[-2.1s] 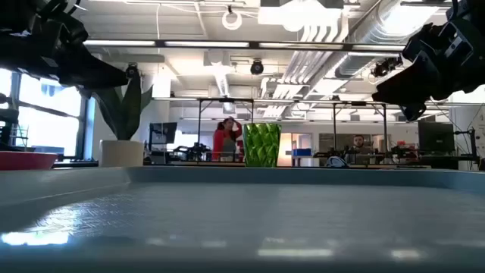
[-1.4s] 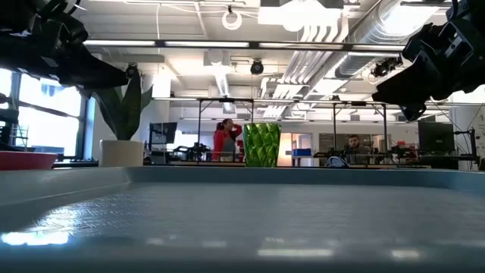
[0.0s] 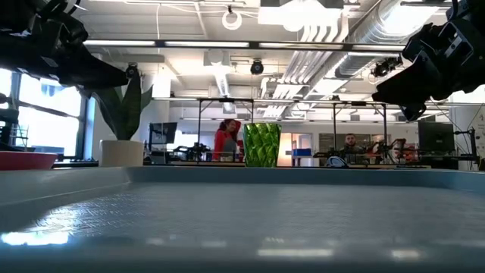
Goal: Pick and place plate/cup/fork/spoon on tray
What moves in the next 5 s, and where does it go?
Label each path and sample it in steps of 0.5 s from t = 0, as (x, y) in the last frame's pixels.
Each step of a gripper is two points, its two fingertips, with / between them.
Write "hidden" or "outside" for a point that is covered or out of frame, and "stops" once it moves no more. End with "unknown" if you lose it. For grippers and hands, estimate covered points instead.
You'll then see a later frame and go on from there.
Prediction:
robot's right gripper: (377, 91)/(373, 98) (377, 91)/(373, 98) (377, 91)/(373, 98) (377, 91)/(373, 98) (377, 91)/(373, 98) (370, 93)/(370, 102) (361, 62)/(360, 72) (362, 35)/(361, 45) (354, 8)/(354, 17) (326, 11)/(328, 18) (295, 21)/(299, 27)

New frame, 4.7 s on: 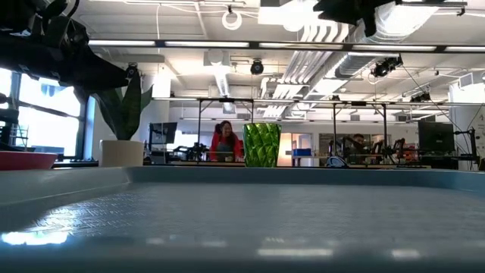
robot's right gripper: (313, 10)/(316, 17) (284, 30)/(287, 35) (268, 52)/(270, 55) (262, 77)/(265, 79) (251, 66)/(254, 68) (248, 45)/(253, 48) (254, 60)/(258, 64) (247, 95)/(251, 98) (253, 112)/(256, 115) (259, 129)/(262, 130) (263, 137)/(264, 137)

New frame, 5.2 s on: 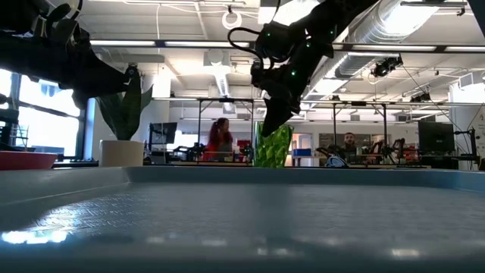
green faceted cup: (272, 148) (271, 144) (268, 124) (305, 108) (343, 93) (396, 91) (440, 96) (433, 112) (426, 127) (430, 131) (433, 133)
robot's right gripper: (263, 136)/(263, 136) (259, 133)/(260, 133) (256, 106)/(256, 106) (269, 78)/(269, 78) (322, 75)/(322, 75) (372, 64)/(372, 64) (409, 76)/(409, 76) (401, 103)/(401, 103) (398, 107)/(398, 107) (397, 116)/(399, 116) (399, 116)/(401, 116)

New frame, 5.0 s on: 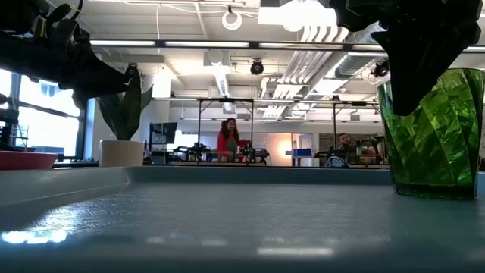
robot's left gripper: (130, 88)/(130, 81) (130, 88)/(130, 82) (130, 88)/(130, 82) (130, 88)/(130, 82) (131, 83)/(131, 75) (130, 25)/(128, 16) outside (158, 16)/(158, 11) (159, 23)/(160, 20) (158, 25)/(160, 22) (155, 29)/(158, 27)
robot's right gripper: (399, 116)/(401, 116) (399, 116)/(404, 116) (403, 112)/(412, 111) (396, 80)/(407, 84) (378, 32)/(390, 42) (350, 23)/(362, 30) (337, 32)/(348, 37) (339, 57)/(351, 59) (356, 74)/(369, 74) (373, 117)/(387, 115) (376, 150)/(391, 150)

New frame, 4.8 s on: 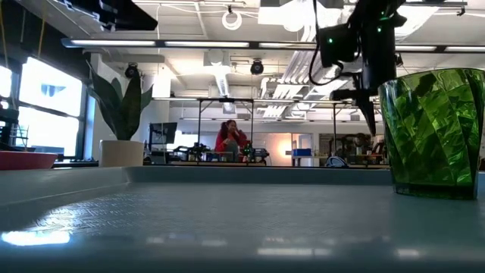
metal utensil: hidden hidden hidden hidden hidden (319, 141) (281, 131) (269, 150) (268, 168) hidden hidden
robot's left gripper: (157, 27)/(159, 25) (154, 30)/(157, 28) (150, 32)/(154, 32) stops
robot's right gripper: (374, 137)/(389, 136) (383, 168)/(398, 169) (382, 177)/(396, 179) (387, 183)/(392, 184) (369, 170)/(371, 170) (311, 129)/(313, 130) (275, 118)/(277, 119) (270, 161)/(272, 161) (273, 177)/(275, 177) (270, 179)/(279, 179) (270, 167)/(280, 167)

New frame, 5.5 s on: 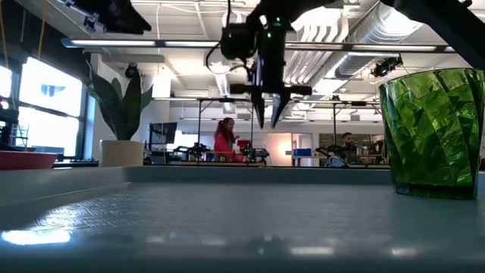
robot's left gripper: (145, 29)/(152, 26) (152, 2)/outside (177, 8)/(186, 4) (203, 27)/(213, 24) (226, 62)/(237, 58) (243, 98)/(255, 93) (247, 134)/(260, 128) (252, 146)/(264, 141) (238, 91)/(248, 85) (213, 49)/(221, 43) (206, 41)/(213, 36)
robot's right gripper: (262, 128)/(271, 128) (265, 78)/(273, 78) (284, 57)/(292, 57) (302, 42)/(310, 40) (317, 38)/(323, 36) (320, 42)/(326, 41) (321, 44)/(327, 41) (316, 47)/(322, 46) (306, 45)/(313, 46) (303, 71)/(311, 71) (287, 116)/(296, 117)

